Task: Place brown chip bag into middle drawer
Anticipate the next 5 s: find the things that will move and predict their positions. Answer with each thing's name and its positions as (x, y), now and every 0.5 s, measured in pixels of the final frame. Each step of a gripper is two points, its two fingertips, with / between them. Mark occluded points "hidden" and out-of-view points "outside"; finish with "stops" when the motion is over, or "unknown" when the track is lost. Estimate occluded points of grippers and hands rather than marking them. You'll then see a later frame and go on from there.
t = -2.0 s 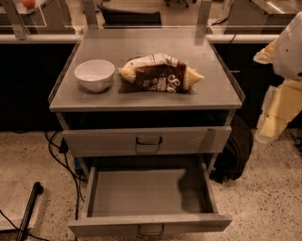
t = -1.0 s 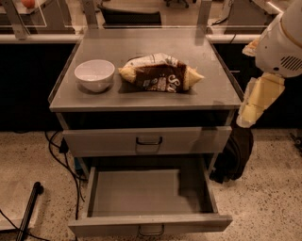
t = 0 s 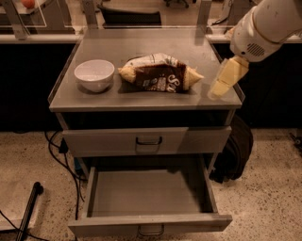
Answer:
robot gripper with yellow fingers: (213, 96)/(226, 36) (193, 91)/(209, 33) (188, 88)/(205, 32) (188, 91)/(206, 38) (181, 90)/(204, 43) (173, 85)/(196, 41) (164, 81)/(187, 39) (154, 87)/(174, 46) (150, 88)/(165, 53) (149, 85)/(161, 59) (151, 82)/(159, 62)

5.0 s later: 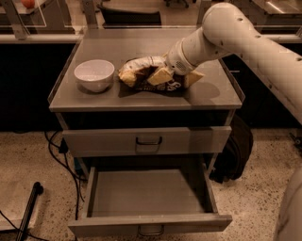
brown chip bag: (159, 74) (161, 74) (163, 74) (168, 76) (170, 75) (177, 74) (185, 77) (181, 110) (178, 130) (178, 143) (174, 167)
robot gripper with yellow fingers: (151, 82)/(159, 62) (152, 79)/(160, 62) (157, 79)/(164, 62) (162, 81)/(170, 62) (164, 80)/(172, 61) (170, 81)/(179, 59) (177, 85)/(186, 60) (175, 118)/(183, 95) (173, 138)/(180, 117) (173, 150)/(180, 130) (171, 173)/(176, 155)

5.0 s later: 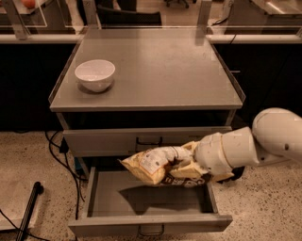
brown chip bag: (174, 167) (172, 187) (173, 190) (170, 194) (165, 194) (161, 193) (160, 191) (159, 186) (159, 182) stops
robot gripper with yellow fingers: (171, 173)/(176, 155) (170, 193)/(176, 176) (171, 195)/(176, 179) (169, 199)/(173, 184) (164, 198)/(168, 185) (160, 197)/(164, 185) (159, 195)/(163, 183) (157, 191)/(161, 179) (157, 186)/(160, 175) stops

